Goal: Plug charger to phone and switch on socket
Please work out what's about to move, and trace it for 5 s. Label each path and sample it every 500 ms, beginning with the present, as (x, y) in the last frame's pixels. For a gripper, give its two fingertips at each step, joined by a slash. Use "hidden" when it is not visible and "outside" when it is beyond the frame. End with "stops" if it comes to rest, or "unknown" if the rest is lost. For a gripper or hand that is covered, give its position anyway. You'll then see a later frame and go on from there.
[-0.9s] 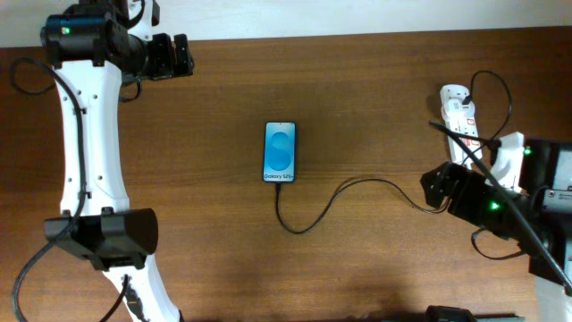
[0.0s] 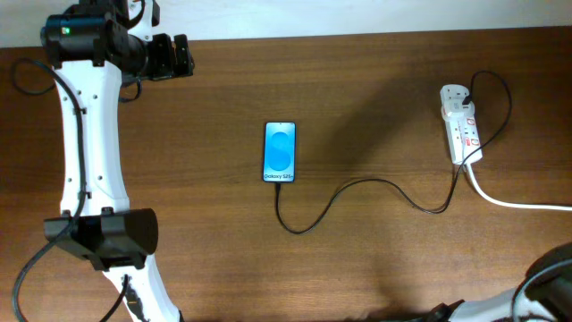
robot's right gripper: outside (502, 99)/(525, 128) (484, 113)/(509, 140) (477, 115)/(505, 140) (477, 114)/(506, 139) (476, 117)/(505, 142) (474, 114)/(504, 138) (450, 124)/(481, 145) (514, 117)/(534, 150) (483, 60)/(529, 75) (432, 84)/(481, 92)

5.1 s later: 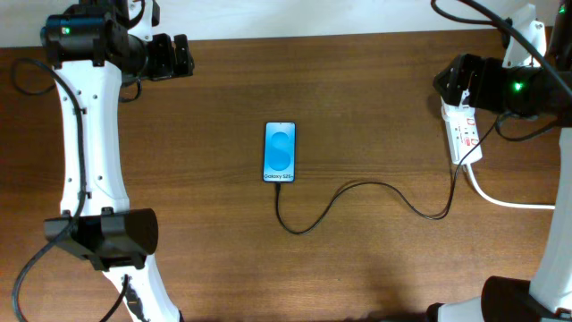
robot's left gripper: (147, 74)/(192, 65) (147, 74)/(192, 65) (147, 75)/(192, 65) (147, 74)/(192, 65) (147, 75)/(192, 65) (147, 75)/(192, 65) (146, 75)/(192, 66) (145, 134)/(192, 131) (153, 190)/(200, 192) (154, 202)/(202, 205) (154, 202)/(202, 206)
robot's right gripper: (432, 84)/(481, 92) (433, 84)/(482, 92) (430, 78)/(484, 77) (415, 128)/(477, 112) (400, 190)/(451, 180) (389, 200)/(435, 188) stops

